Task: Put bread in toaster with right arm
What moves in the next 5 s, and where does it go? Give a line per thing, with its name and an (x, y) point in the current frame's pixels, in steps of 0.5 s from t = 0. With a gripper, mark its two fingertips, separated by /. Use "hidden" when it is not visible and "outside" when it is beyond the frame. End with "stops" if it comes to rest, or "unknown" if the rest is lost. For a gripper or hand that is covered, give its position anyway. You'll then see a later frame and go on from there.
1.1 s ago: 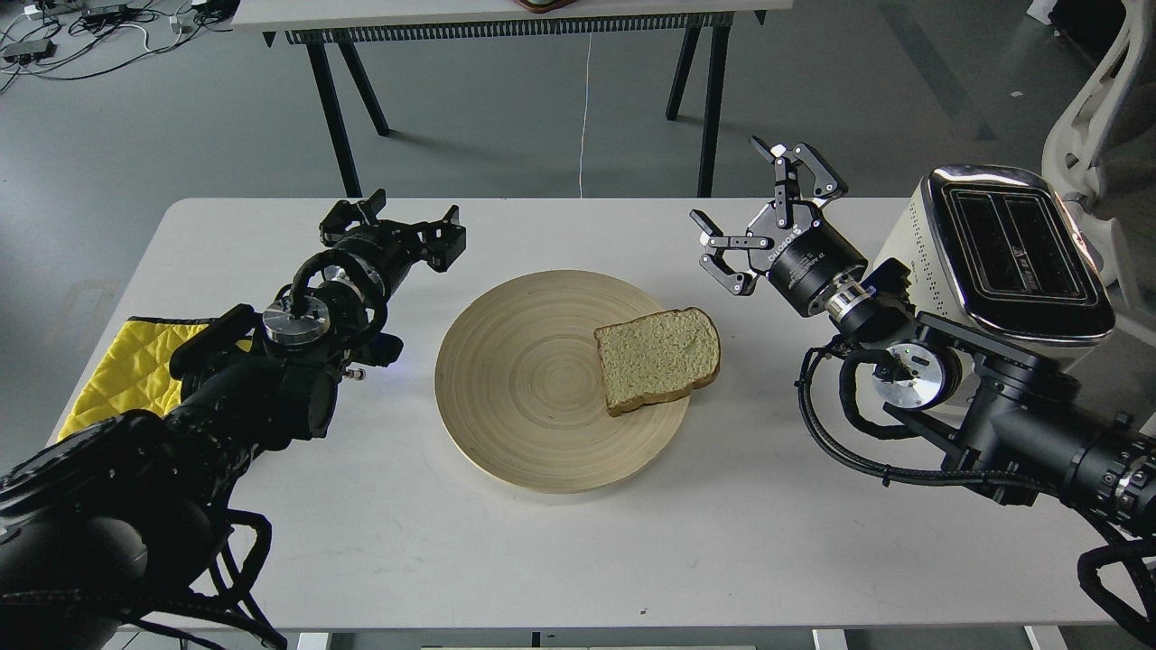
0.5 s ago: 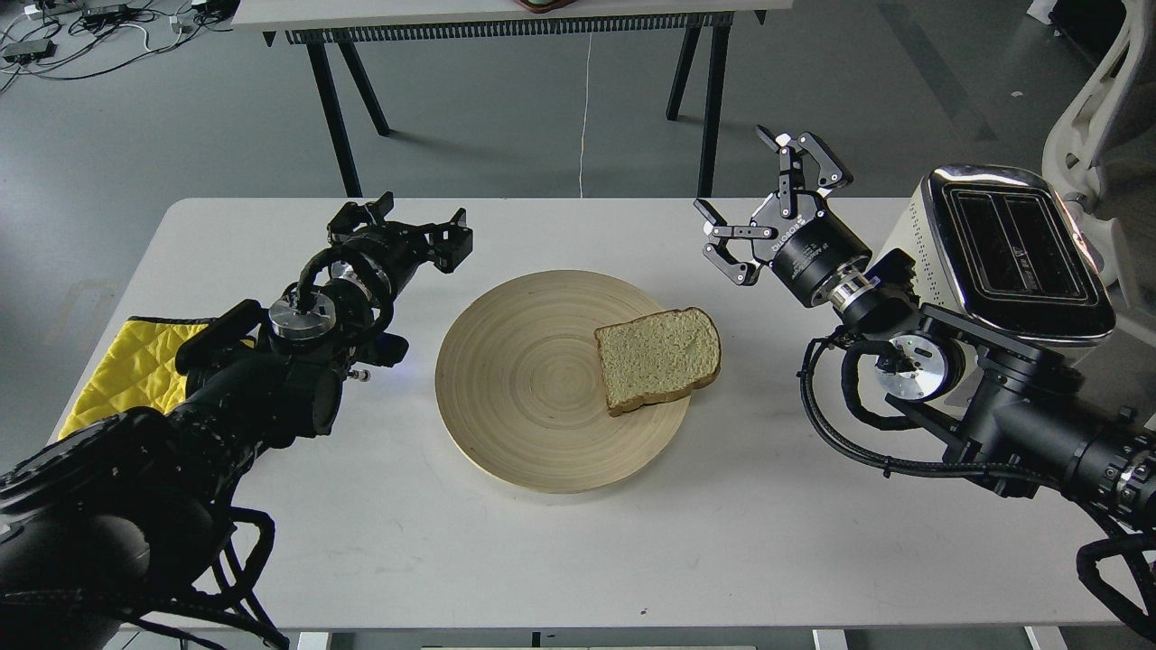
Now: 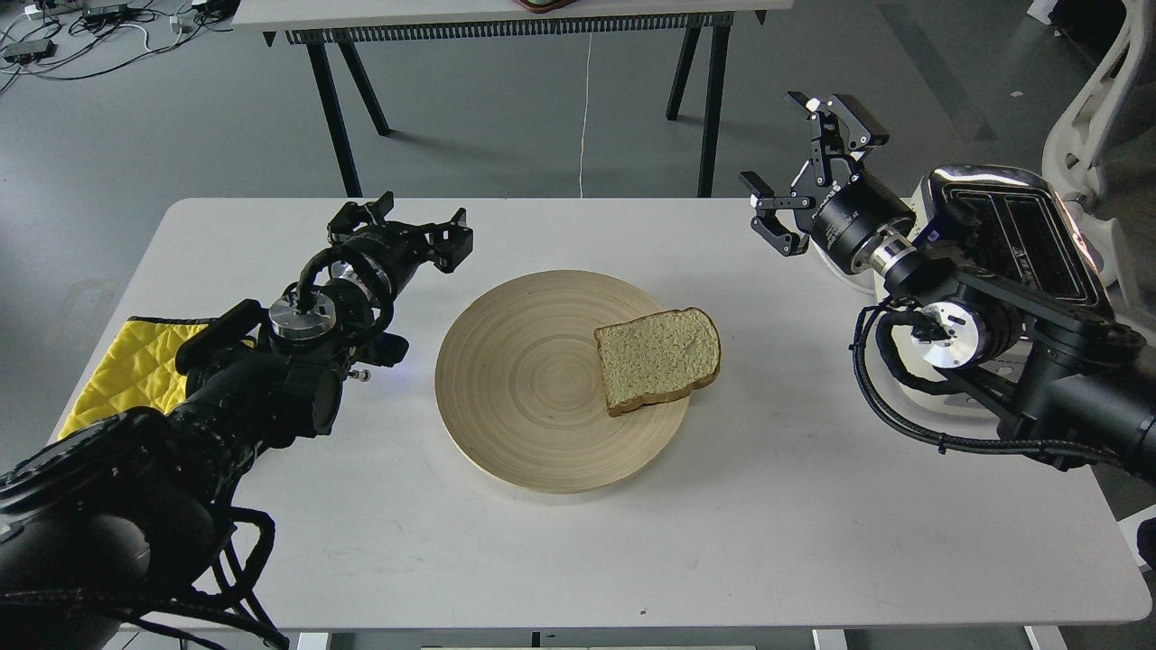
slice of bread: (657, 359) (657, 359) (657, 359) (657, 359) (657, 359) (656, 359) (655, 338) (660, 277) (832, 125) (1010, 92) (1087, 140)
robot's right gripper: (789, 106)/(748, 178) (736, 167)/(751, 227) (730, 263)/(754, 309) (701, 318)/(727, 354) (703, 324)/(720, 348) (706, 329)/(716, 343) (704, 332)/(706, 334) (704, 271)/(705, 271) (899, 65)/(899, 65) (1119, 28)/(1119, 28) outside

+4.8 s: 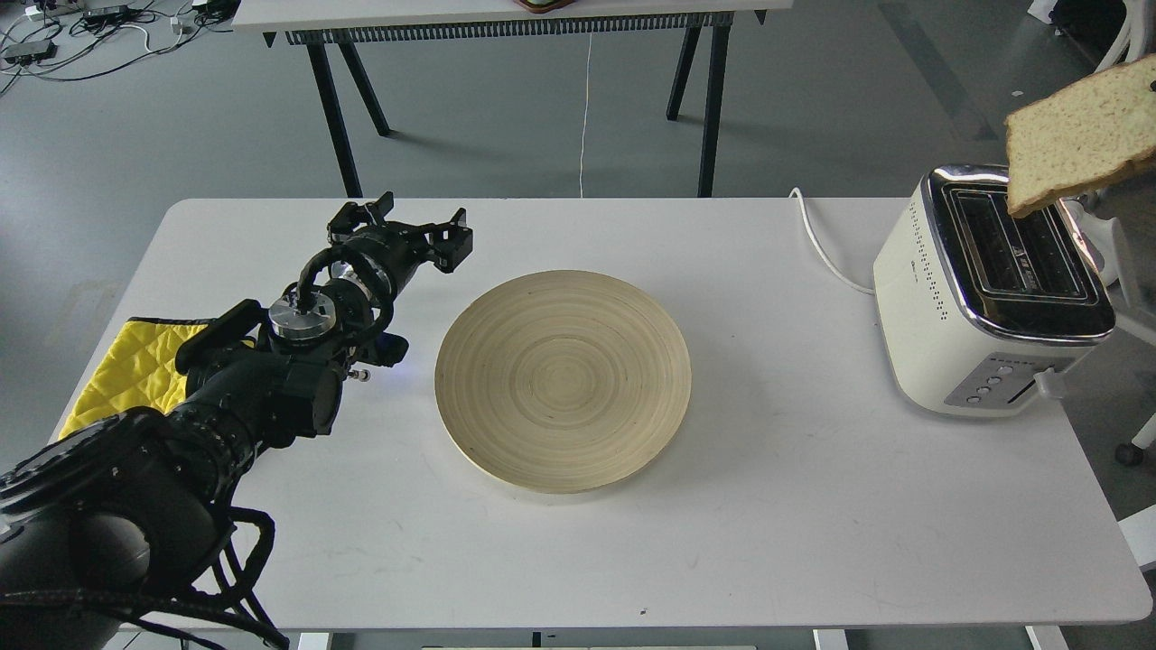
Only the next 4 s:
slice of bread: (1089, 132) (1082, 159) (1070, 179) (1058, 198) (1036, 217) (1011, 234) (1004, 242) stops
robot's right gripper: outside outside (1149, 139)/(1150, 139) (1134, 153)/(1134, 153) (1105, 192)/(1105, 192) (1041, 204)/(1075, 229) (1005, 59)/(1039, 123) (818, 45)/(798, 129) (727, 156)/(683, 227)

